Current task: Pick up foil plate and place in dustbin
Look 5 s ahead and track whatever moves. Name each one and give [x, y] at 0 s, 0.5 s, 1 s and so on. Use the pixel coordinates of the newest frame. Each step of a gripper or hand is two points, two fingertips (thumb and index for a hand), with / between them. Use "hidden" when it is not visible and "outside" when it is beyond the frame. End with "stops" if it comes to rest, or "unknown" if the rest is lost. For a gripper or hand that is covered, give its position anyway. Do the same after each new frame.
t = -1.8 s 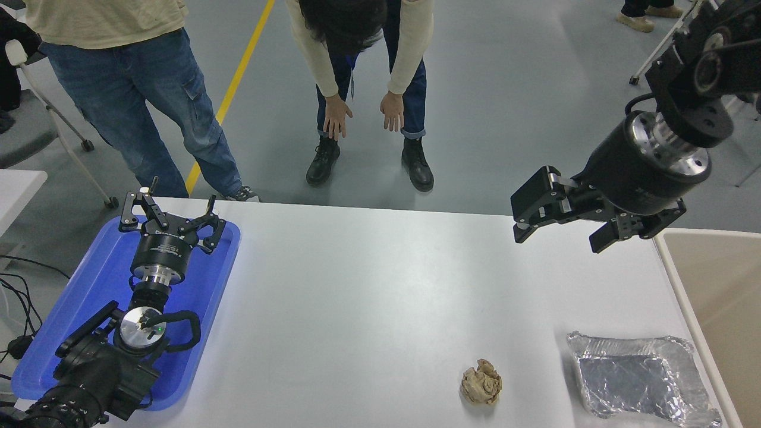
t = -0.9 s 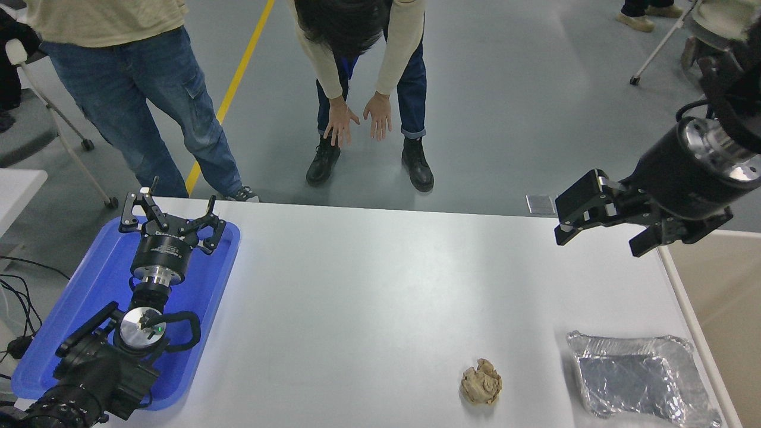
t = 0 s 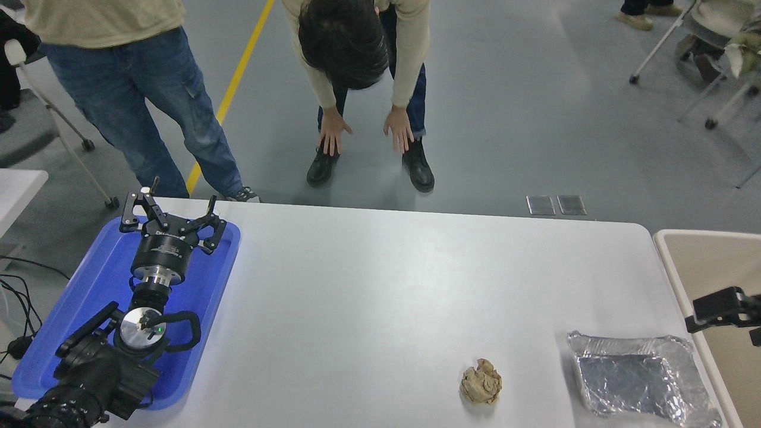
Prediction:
aluminium foil plate: [641, 379] [641, 379] [641, 379] [641, 379] [643, 379] [647, 372] [671, 340] [678, 299] [673, 260] [640, 228] [616, 208]
left hand: [352, 132]/[340, 153] outside outside outside outside outside [334, 78]/[331, 87] outside outside outside outside
right hand: [385, 133]/[395, 150] [396, 99]/[410, 108] [402, 80]/[419, 86] [402, 85]/[418, 89] [401, 87]/[417, 93] [402, 87]/[419, 93] [394, 82]/[399, 92] outside outside outside outside
robot's right gripper: [692, 335]/[752, 348] [694, 365]/[751, 371] [677, 374]/[730, 381] [676, 382]/[714, 387] [690, 390]/[690, 390] [695, 388]/[695, 388] [720, 362]/[720, 362] [729, 321]/[729, 321] [751, 278]/[751, 278] [701, 232]/[701, 232] [676, 205]/[676, 205]

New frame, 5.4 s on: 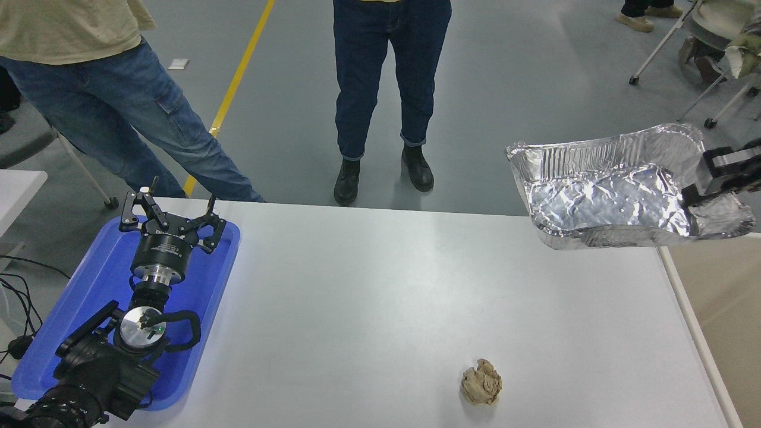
aluminium foil plate: [627, 190] [648, 196] [711, 236] [754, 270] [756, 301] [754, 346] hidden hidden hidden hidden hidden
robot's right gripper: [692, 194]/[692, 194] [700, 194]/[700, 194] outside outside outside outside outside outside [695, 286]/[752, 284] [595, 249]/[649, 249] [535, 258]/[596, 259]

